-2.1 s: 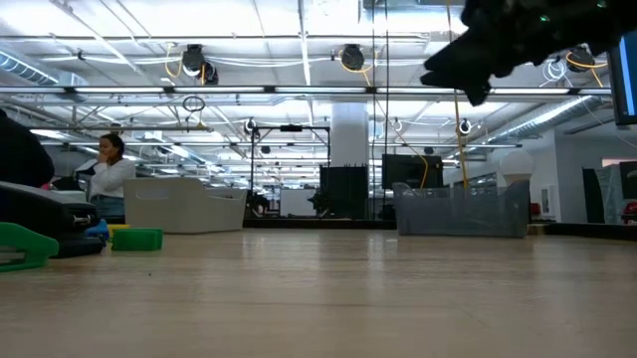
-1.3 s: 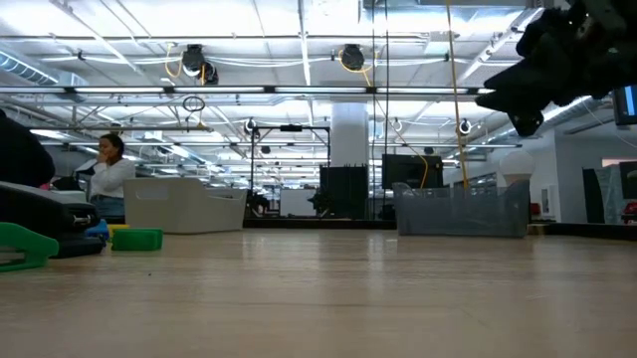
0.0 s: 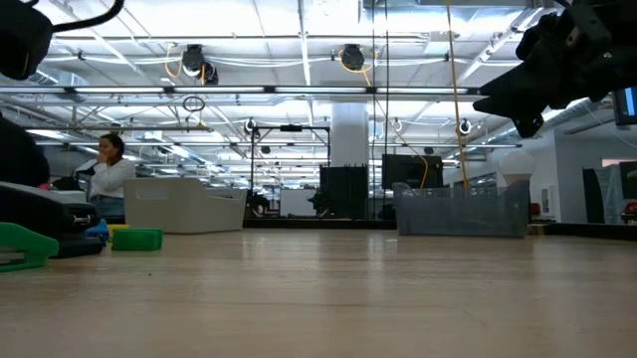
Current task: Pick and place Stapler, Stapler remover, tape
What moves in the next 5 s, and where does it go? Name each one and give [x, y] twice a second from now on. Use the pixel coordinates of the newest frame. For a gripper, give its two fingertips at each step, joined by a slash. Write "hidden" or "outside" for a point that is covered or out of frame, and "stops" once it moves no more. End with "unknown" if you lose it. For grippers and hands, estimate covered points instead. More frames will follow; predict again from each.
robot's left gripper: outside outside outside outside [72, 12]/[72, 10] [95, 95]/[97, 93] [118, 102]/[120, 100] [97, 136]/[99, 134] [45, 151]/[49, 151] [48, 152]/[59, 152] [14, 195]/[54, 194]

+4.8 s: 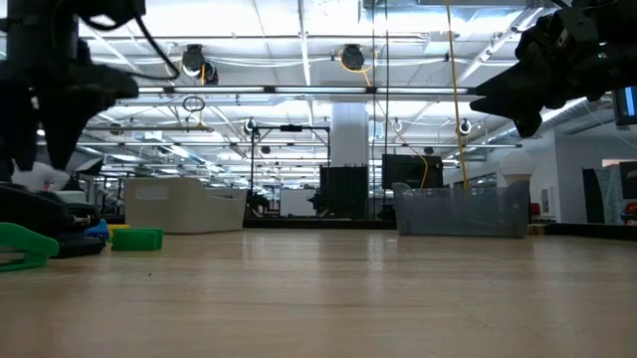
mint green stapler: [52, 213] [52, 213] [52, 213] [52, 213] [82, 164] [161, 106] [208, 107] [262, 99] [273, 97] stops
robot's left gripper: [25, 169]/[58, 169] [12, 214]/[54, 212] [3, 227]/[39, 225] [12, 224]/[35, 223] [73, 175]/[91, 170] [157, 118]/[164, 105] [195, 134]/[197, 124] [253, 114]/[255, 104] [265, 111]/[268, 103] stops
robot's right gripper: [474, 95]/[471, 108] [474, 94]/[471, 108] [471, 98]/[469, 111] [469, 93]/[468, 106] [466, 65]/[463, 81] [461, 44]/[458, 61] [432, 54]/[427, 73] [391, 68]/[386, 83] [356, 53]/[350, 75] [314, 47]/[310, 71] [295, 52]/[291, 75]

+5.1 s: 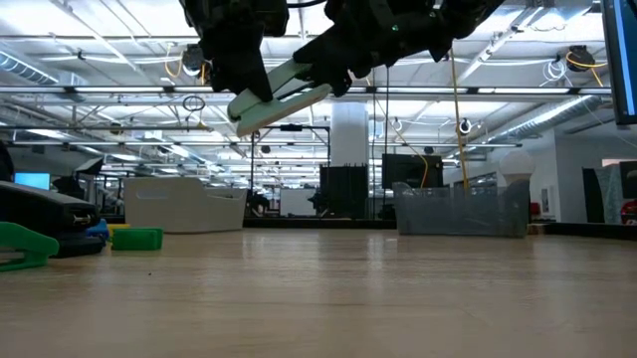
mint green stapler: [278, 95] [278, 95] [278, 95] [279, 95] [281, 102] [296, 126] [328, 128] [383, 127] [415, 149] [446, 172] [456, 194]
robot's left gripper: [267, 110]/[270, 101] [267, 110]/[270, 101] [267, 110]/[270, 101] [267, 109]/[270, 101] [265, 115]/[274, 97] [242, 126]/[250, 110] [212, 136]/[219, 129] [213, 149]/[222, 145] [222, 131]/[234, 116] [196, 72]/[205, 47] [190, 66]/[198, 39]
robot's right gripper: [294, 54]/[289, 78] [292, 61]/[288, 82] [293, 59]/[288, 75] [292, 61]/[289, 72] [292, 64]/[289, 74] [302, 95]/[301, 103] [333, 102]/[334, 106] [393, 102]/[396, 103] [445, 126]/[450, 127] [446, 151]/[451, 152] [453, 169]/[458, 169]

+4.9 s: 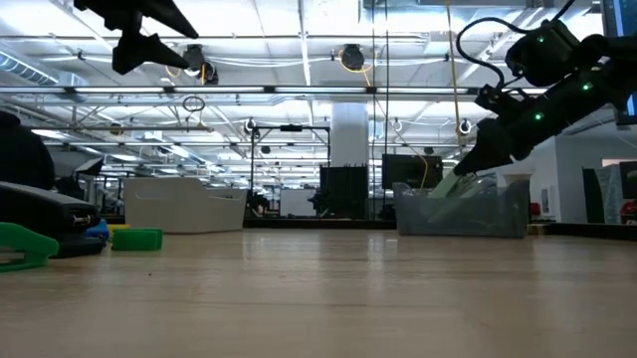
mint green stapler: [457, 194] [449, 194] [446, 200] [446, 202] [447, 202] [447, 203] [448, 206] [448, 208] [449, 210] stops
robot's left gripper: [190, 66]/[198, 38] [193, 64]/[200, 36] [192, 64]/[200, 35] [192, 64]/[200, 35] [192, 62]/[200, 33] [192, 62]/[200, 33] [193, 61]/[201, 31] [200, 57]/[207, 27] [208, 70]/[215, 41] [209, 71]/[217, 41] [212, 67]/[220, 37]
robot's right gripper: [455, 171]/[460, 171] [448, 171]/[453, 171] [444, 182]/[448, 182] [446, 185]/[450, 184] [446, 185]/[450, 184] [445, 185]/[450, 184] [440, 180]/[442, 181] [455, 195]/[456, 195] [453, 186]/[453, 186] [462, 200]/[462, 200] [465, 201]/[465, 201]

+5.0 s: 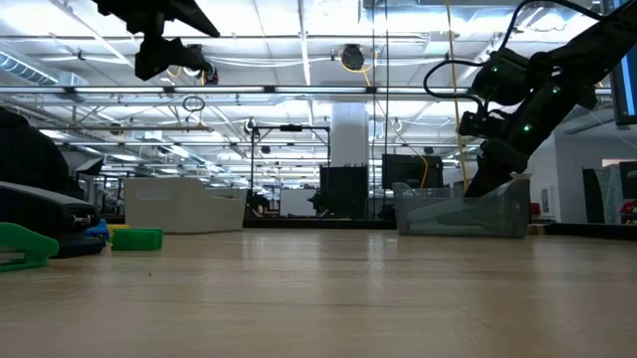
robot's left gripper: [211, 68]/[219, 38] [211, 65]/[217, 34] [207, 58]/[211, 23] [187, 37]/outside [185, 10]/outside [137, 76]/[146, 27] [3, 136]/outside outside outside outside outside
robot's right gripper: [464, 201]/[464, 201] [454, 180]/[454, 180] [454, 102]/[454, 102] [473, 59]/[473, 59] [490, 75]/[490, 75] [485, 89]/[485, 89] [483, 84]/[483, 84] stops

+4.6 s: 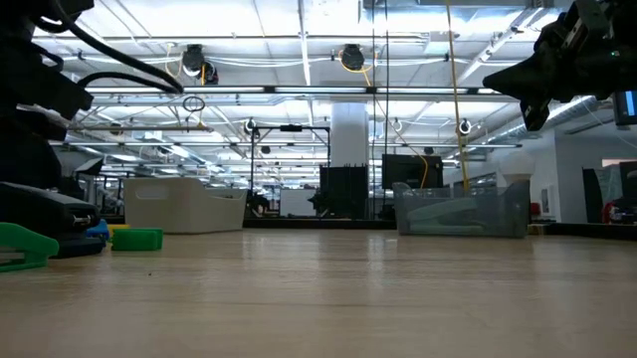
large black stapler: [38, 222] [32, 219] [27, 216] [37, 173] [90, 110] [171, 107] [252, 103] [269, 105] [276, 103] [289, 99] [299, 96]
robot's left gripper: outside outside outside outside [33, 89]/[22, 82] [139, 101]/[135, 95] [197, 101]/[195, 96] [215, 103]/[213, 99] [216, 103]/[214, 99] [232, 101]/[231, 96] [241, 99]/[240, 94]
robot's right gripper: [484, 84]/[484, 84] [483, 84]/[483, 84] [483, 82]/[483, 82] [483, 82]/[483, 82] [458, 81]/[458, 81] [410, 81]/[410, 81] [376, 71]/[372, 77] [346, 59]/[340, 76] [319, 64]/[314, 80] [310, 70]/[306, 87] [312, 80]/[307, 96]

